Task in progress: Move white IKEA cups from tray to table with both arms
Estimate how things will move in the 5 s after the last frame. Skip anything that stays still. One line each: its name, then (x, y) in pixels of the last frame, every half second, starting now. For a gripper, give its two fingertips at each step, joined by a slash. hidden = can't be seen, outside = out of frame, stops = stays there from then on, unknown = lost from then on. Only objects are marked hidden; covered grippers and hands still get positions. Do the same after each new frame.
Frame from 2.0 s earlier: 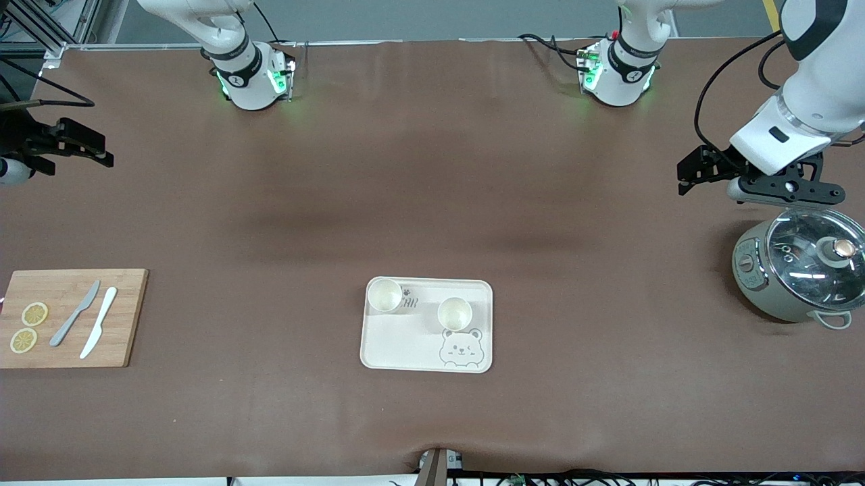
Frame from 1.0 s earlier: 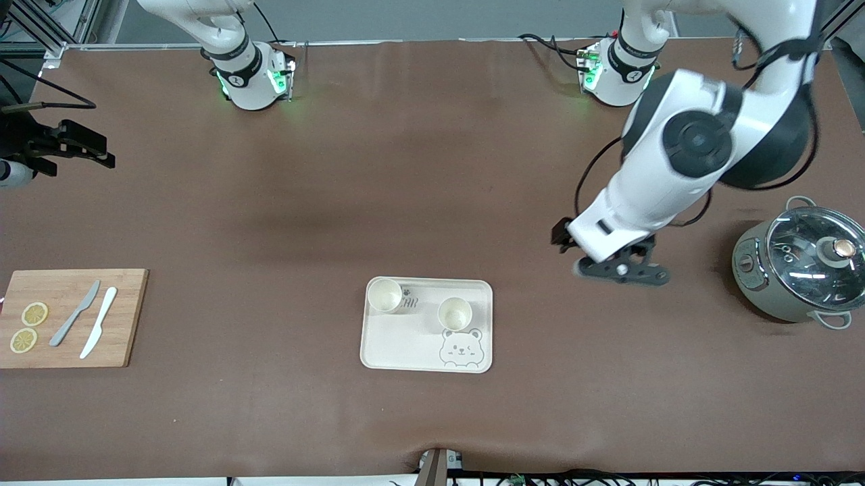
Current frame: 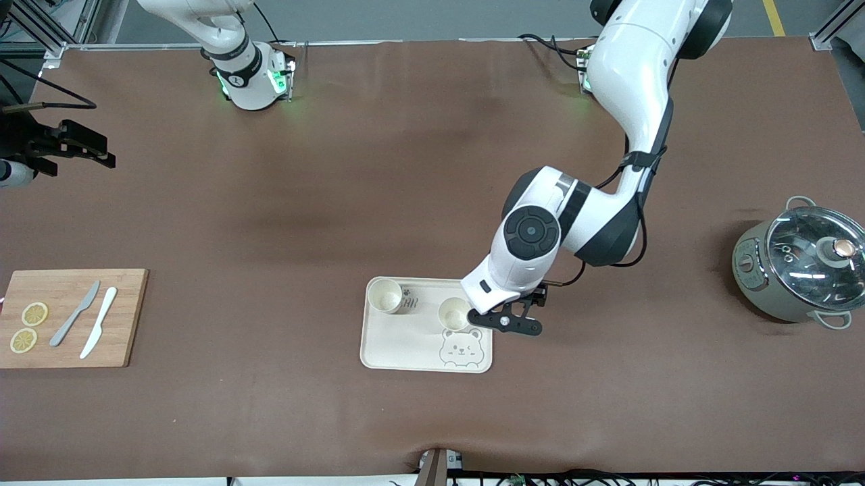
white cup: (454, 315) (454, 315) (454, 315) (454, 315) (454, 315) (454, 315) (455, 315) (467, 320) (499, 309) (542, 284) (581, 252)
robot's left gripper: (480, 294)/(522, 302) (461, 303)/(501, 311) (457, 309)/(495, 318) (455, 315)/(492, 323) (448, 315)/(485, 323) (456, 320)/(474, 323) (465, 322)/(466, 323) (480, 330)/(481, 330) (518, 321)/(519, 321) (559, 294)/(561, 294) (599, 259)/(600, 260)
robot's right gripper: (59, 171)/(113, 163) (71, 176)/(122, 169) (72, 185)/(121, 179) (82, 194)/(129, 190) (121, 202)/(166, 199) (153, 205)/(193, 209) (163, 209)/(203, 216) (187, 217)/(226, 229) (214, 224)/(251, 240) (250, 235)/(283, 257) (286, 244)/(317, 268)

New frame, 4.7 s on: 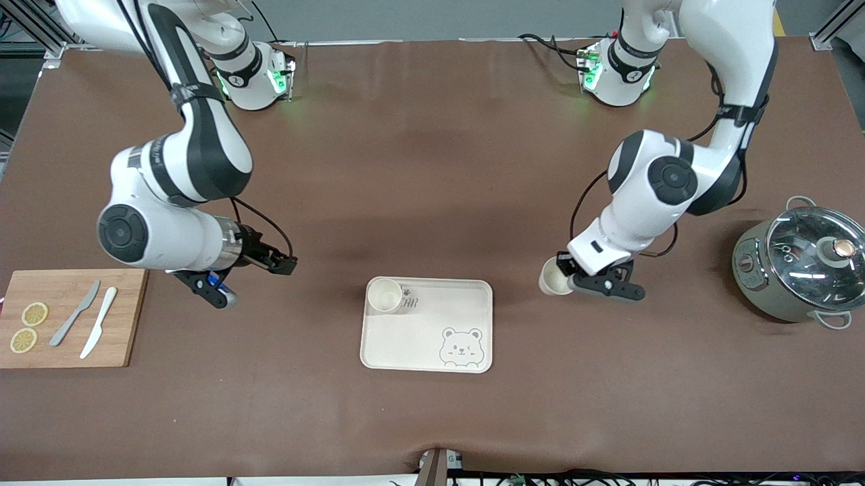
white cup: (556, 277) (592, 241) (602, 228) (612, 224) (610, 220) (607, 222) stops
white cup: (385, 296) (385, 296) (385, 296) (385, 296) (385, 296) (384, 295) (373, 293) (347, 288) (317, 282) (259, 271) (222, 269)
robot's left gripper: (571, 283)/(572, 283) (606, 248)/(607, 249) (614, 234)/(615, 234) (624, 230)/(625, 230) (622, 226)/(623, 226) (620, 228)/(621, 229) (613, 234)/(615, 234) (602, 234)/(618, 238) (598, 232)/(633, 240) (603, 230)/(639, 240) (617, 224)/(656, 232)
robot's right gripper: (262, 238)/(294, 261) (297, 247)/(328, 270) (327, 260)/(353, 286) (352, 259)/(378, 284) (363, 266)/(386, 291) (372, 275)/(380, 285) (375, 286)/(376, 287) (354, 291)/(355, 292) (304, 273)/(305, 274) (242, 264)/(243, 265) (201, 268)/(202, 268)

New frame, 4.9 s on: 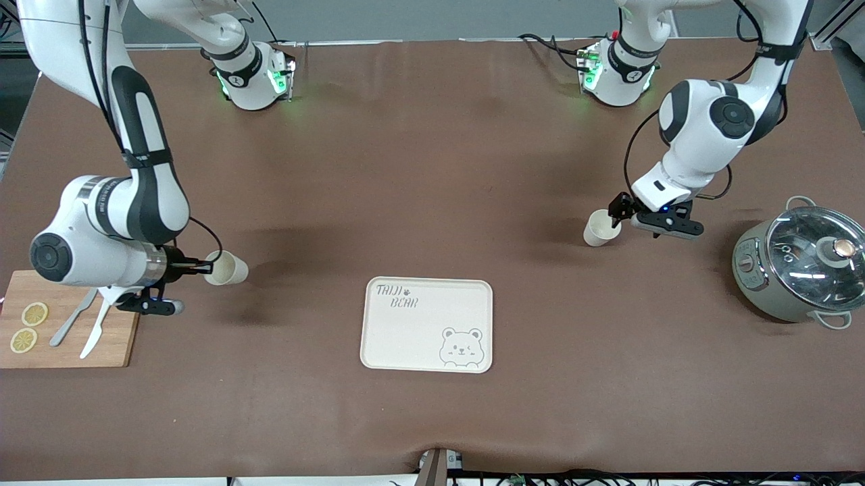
white cup: (226, 269) (214, 270) stops
robot's left gripper: (614, 226)/(652, 235) (625, 219)/(666, 228) (642, 212)/(689, 219) (648, 212)/(697, 218) (652, 212)/(701, 218) (641, 208)/(692, 214) (664, 211)/(720, 219) (657, 203)/(712, 211) (655, 192)/(709, 200) stops
robot's right gripper: (208, 267)/(209, 267) (196, 270)/(197, 270) (191, 270)/(192, 270) (186, 266)/(204, 266) (170, 254)/(206, 252) (131, 251)/(172, 246) (97, 248)/(143, 242) (66, 221)/(116, 213) (35, 194)/(89, 185) (26, 161)/(84, 155) (28, 140)/(84, 138)

